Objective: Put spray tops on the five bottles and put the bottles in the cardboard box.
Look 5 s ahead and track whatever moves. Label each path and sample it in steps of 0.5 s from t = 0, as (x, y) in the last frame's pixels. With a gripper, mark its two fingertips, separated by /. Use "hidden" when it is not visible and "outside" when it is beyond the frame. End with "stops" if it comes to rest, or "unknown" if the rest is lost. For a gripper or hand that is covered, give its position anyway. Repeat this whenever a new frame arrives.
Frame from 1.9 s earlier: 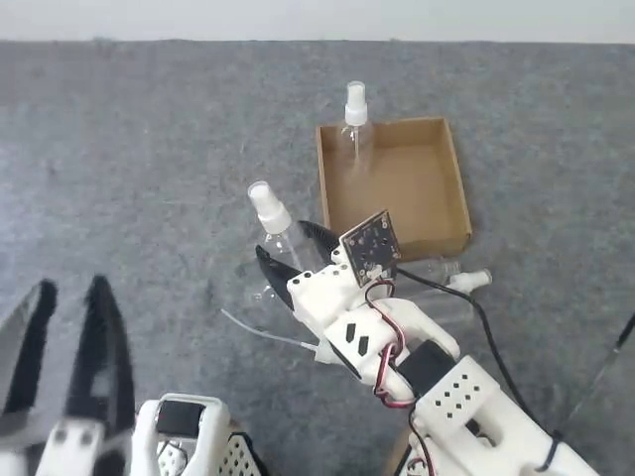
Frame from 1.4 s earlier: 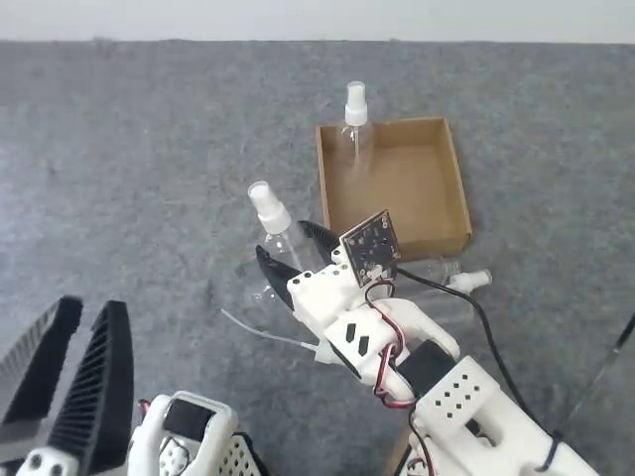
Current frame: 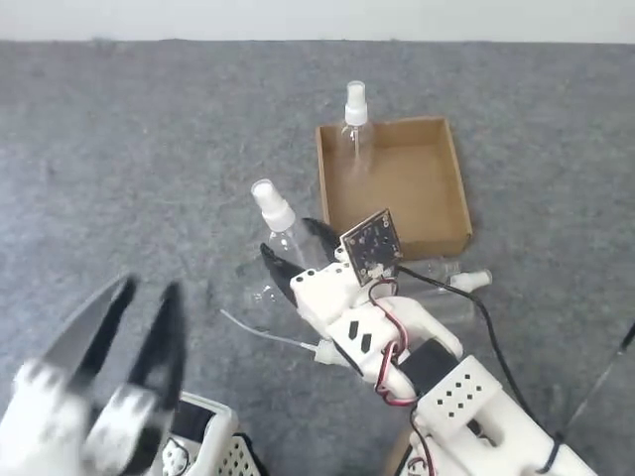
clear bottle with white spray top: (288, 237) (331, 170) (311, 165) (305, 182) (386, 137) (420, 114) (415, 115) stops
left gripper: (132, 275)/(175, 283) (215, 227)/(273, 250) (259, 208)/(317, 236) (266, 208)/(320, 236) (265, 209)/(320, 235) (227, 198)/(247, 203) (226, 196)/(233, 198) stops
right gripper: (261, 244)/(302, 218) (298, 170)/(347, 150) (280, 166)/(331, 144) (273, 183)/(321, 160) (356, 131)/(401, 120) (399, 110)/(437, 106) (395, 107)/(431, 104) (393, 112)/(429, 108) (393, 107)/(429, 104) (399, 111)/(433, 109) (399, 111)/(433, 109)

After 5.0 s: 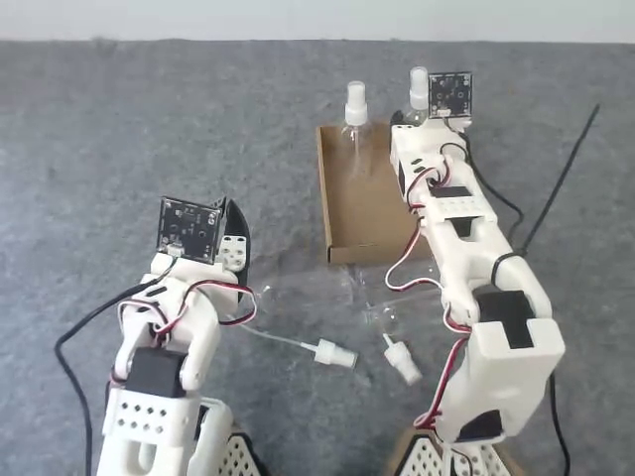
clear bottle with white spray top: (415, 120) (415, 121) (421, 127) hidden (425, 131) stops
white spray top with tube: (391, 343) (391, 343) (391, 343) (391, 343) (391, 343) (391, 343) (391, 343) (391, 343) (390, 344) (383, 347) (377, 350)
right gripper: (399, 111)/(433, 109) (399, 111)/(436, 109) (401, 106)/(442, 105) (407, 85)/(451, 85) (429, 124)/(474, 121) (449, 242)/(489, 224) (430, 283)/(451, 255) (412, 323)/(412, 285) (406, 336)/(405, 294) (407, 335)/(404, 300) (408, 334)/(405, 301)

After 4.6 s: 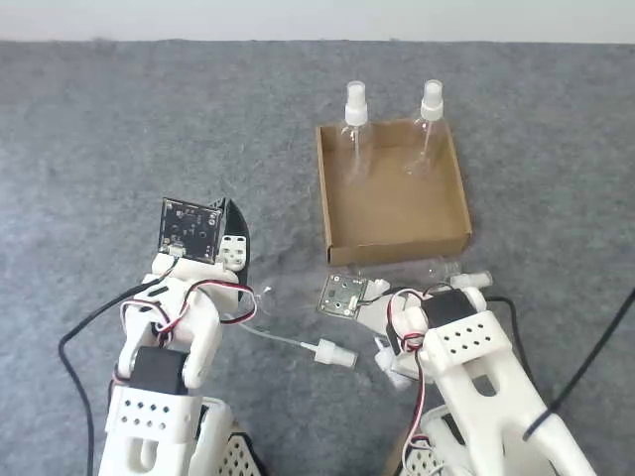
clear empty bottle: hidden hidden hidden (422, 315) hidden hidden hidden hidden (590, 238) (580, 234) hidden
white spray top with tube: (381, 348) (376, 351) (370, 354) (365, 357) stops
left gripper: (224, 197)/(230, 199) (224, 197)/(230, 199) (224, 197)/(230, 199) (224, 197)/(230, 199) (224, 197)/(230, 199) (224, 197)/(230, 199) (224, 197)/(230, 199) (249, 216)/(255, 218) (274, 234)/(281, 237) (241, 217)/(248, 219) (242, 216)/(249, 218)
right gripper: (407, 334)/(404, 301) (408, 334)/(405, 301) (410, 334)/(406, 301) (412, 333)/(407, 300) (466, 315)/(469, 284) (520, 296)/(532, 268) (574, 278)/(594, 252) (574, 263)/(593, 237) (573, 248)/(591, 221) (573, 244)/(589, 216) (526, 242)/(547, 218)

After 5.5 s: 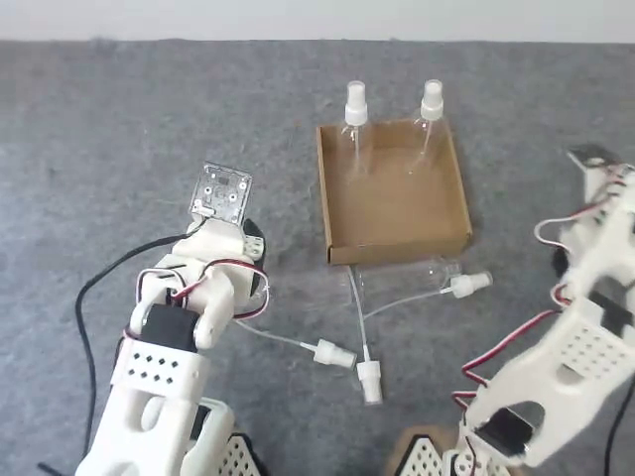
white spray top with tube: (446, 292) (446, 292) (446, 292) (446, 292) (446, 292) (456, 310) (476, 323) stops
left gripper: (242, 216)/(249, 218) (242, 216)/(249, 218) (242, 216)/(249, 218) (242, 209)/(249, 211) (242, 207)/(249, 209) (242, 206)/(249, 208) (242, 206)/(249, 208) (205, 198)/(213, 199) (140, 252)/(149, 252) (122, 297)/(133, 297) (139, 327)/(152, 327)
right gripper: (559, 273)/(602, 252) (544, 255)/(597, 248) (530, 237)/(591, 244) (501, 258)/(569, 272) (473, 269)/(536, 287) (463, 286)/(521, 302) (490, 266)/(536, 276) (483, 242)/(510, 248) (471, 276)/(506, 280) (469, 299)/(506, 301) (474, 304)/(503, 306)

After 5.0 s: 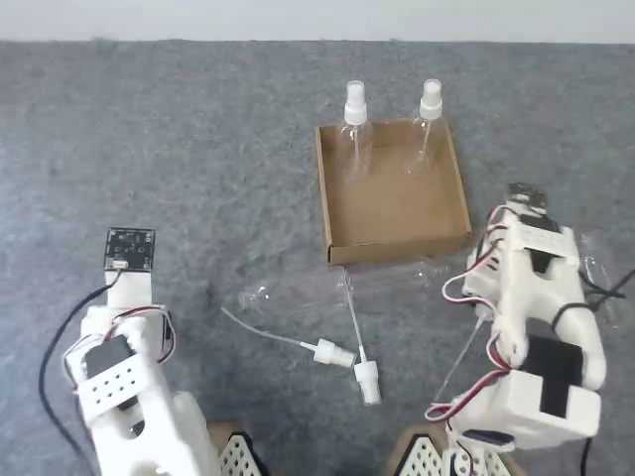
white spray top with tube: (477, 325) (487, 300) (445, 259) (324, 254) (295, 236) (272, 251) (273, 254) (282, 259) stops
right gripper: (474, 304)/(503, 306) (477, 278)/(496, 278) (432, 236)/(451, 233) (303, 233)/(320, 224) (274, 215)/(291, 206) (253, 232)/(270, 224) (256, 235)/(273, 228) (261, 245)/(290, 231) (300, 224)/(329, 211) (360, 250)/(389, 238) (379, 294)/(408, 279)

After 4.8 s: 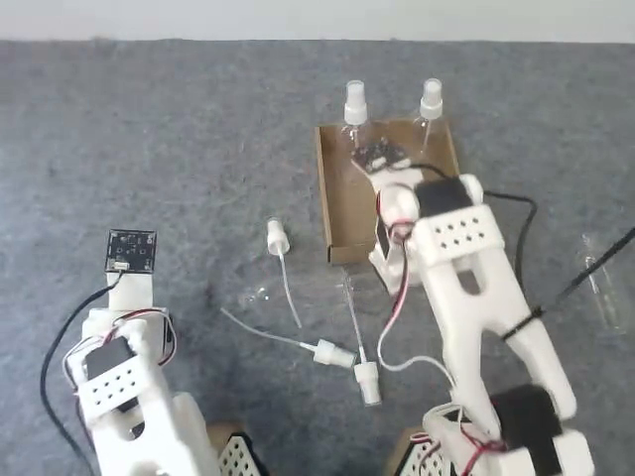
white spray top with tube: (310, 345) (310, 345) (310, 345) (310, 345) (310, 345) hidden hidden hidden (285, 335) (264, 297) (243, 258)
left gripper: (140, 329)/(153, 329) (140, 329)/(153, 329) (140, 329)/(153, 329) (172, 321)/(187, 329) (203, 312)/(221, 328) (319, 330)/(325, 362) (323, 336)/(329, 367) (318, 332)/(324, 354) (308, 319)/(314, 333) (276, 274)/(286, 284) (244, 228)/(258, 235)
right gripper: (391, 284)/(421, 272) (362, 308)/(388, 291) (362, 359)/(385, 338) (433, 344)/(458, 335) (503, 328)/(531, 331) (494, 346)/(522, 346) stops

